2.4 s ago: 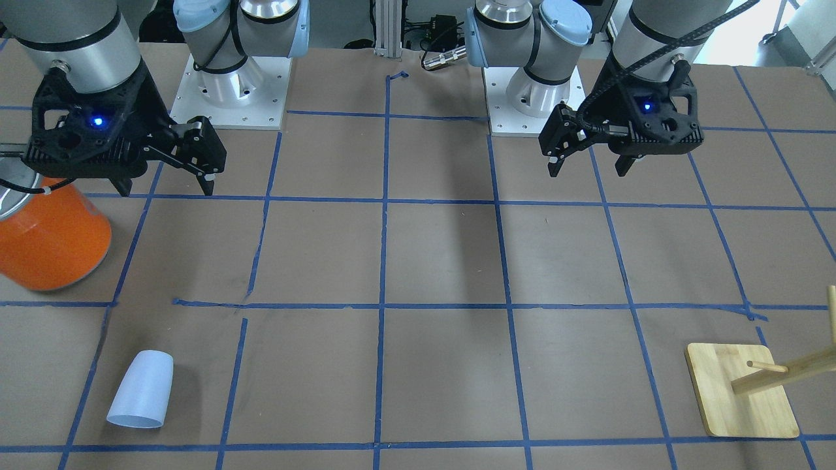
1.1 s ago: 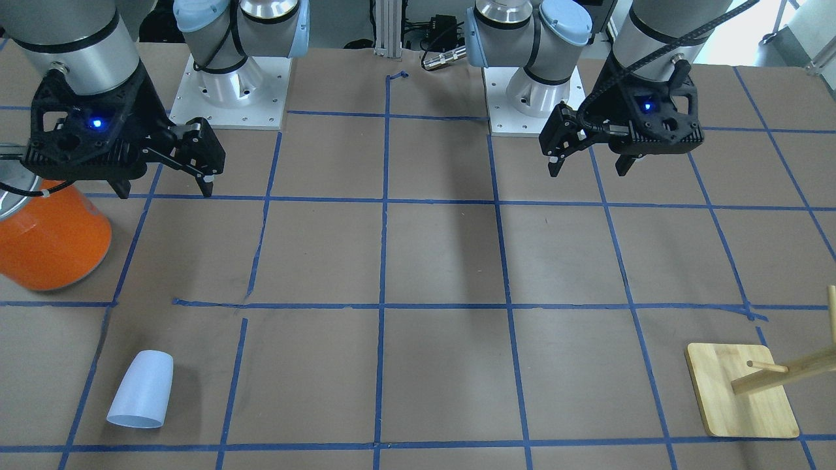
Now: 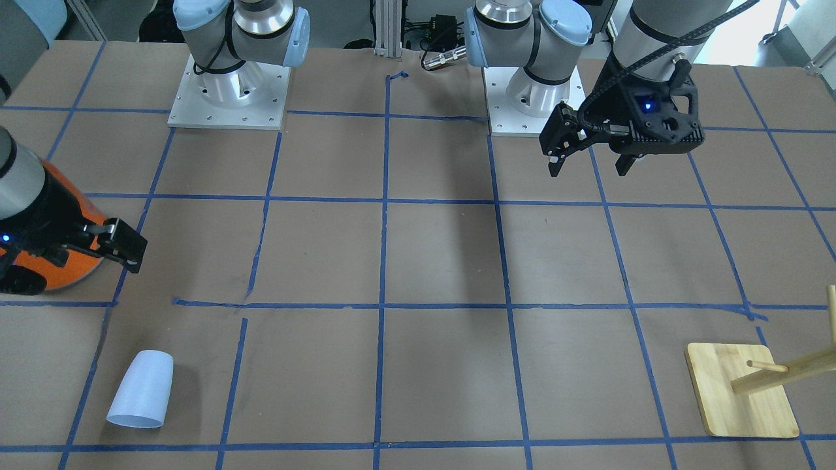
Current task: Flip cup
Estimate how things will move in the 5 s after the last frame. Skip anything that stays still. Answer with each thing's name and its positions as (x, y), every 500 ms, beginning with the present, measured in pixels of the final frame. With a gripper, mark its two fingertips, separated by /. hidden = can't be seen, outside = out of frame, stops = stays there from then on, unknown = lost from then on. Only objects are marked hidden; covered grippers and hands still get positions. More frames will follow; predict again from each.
light blue cup: (141, 389) (141, 389) (143, 389) (146, 389) (170, 401) (235, 414) (316, 382) (397, 349) (441, 333) (447, 334) (448, 342)
robot's right gripper: (136, 268)/(68, 263) (156, 360)/(95, 357) (175, 385)/(118, 383) (183, 387)/(129, 386) (179, 400)/(133, 400) (271, 402)/(223, 418) (405, 353)/(376, 385) (432, 329)/(420, 364) (447, 316)/(442, 351) (446, 316)/(443, 352) (443, 317)/(435, 359)

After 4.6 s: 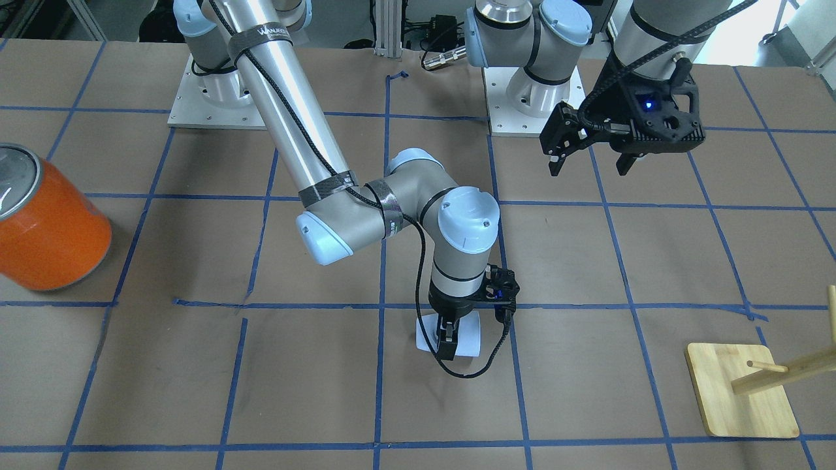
light blue cup: (448, 334) (448, 344) (448, 345) (448, 345) (448, 345) (446, 345) (445, 345) (444, 344) (488, 352) (575, 369) (597, 375)
robot's left gripper: (616, 172)/(554, 172) (616, 172)/(554, 173) (618, 191)/(556, 189) (600, 278)/(546, 273) (548, 334)/(505, 322) (491, 350)/(462, 339) (464, 347)/(445, 340) (452, 344)/(446, 342) (458, 345)/(457, 345) (555, 365)/(552, 365) (594, 377)/(592, 377)
robot's right gripper: (445, 316)/(443, 353) (443, 318)/(432, 360) (419, 330)/(375, 357) (355, 344)/(300, 352) (330, 351)/(273, 354) (319, 357)/(263, 358) (316, 360)/(260, 358) (315, 350)/(258, 345) (249, 262)/(180, 257) (223, 207)/(153, 201) (221, 205)/(151, 198)

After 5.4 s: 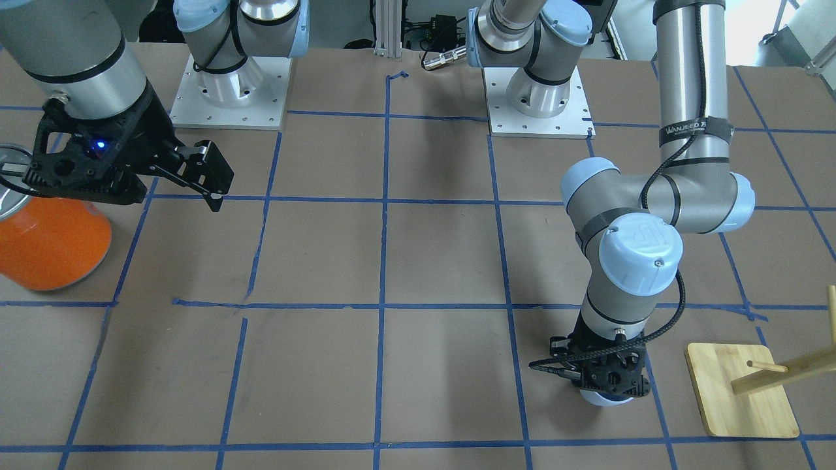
robot's left gripper: (585, 378)/(582, 378) (580, 377)/(575, 377) (604, 366)/(563, 360) (636, 280)/(569, 270) (614, 204)/(548, 199) (602, 184)/(540, 188) (604, 175)/(543, 180) stops

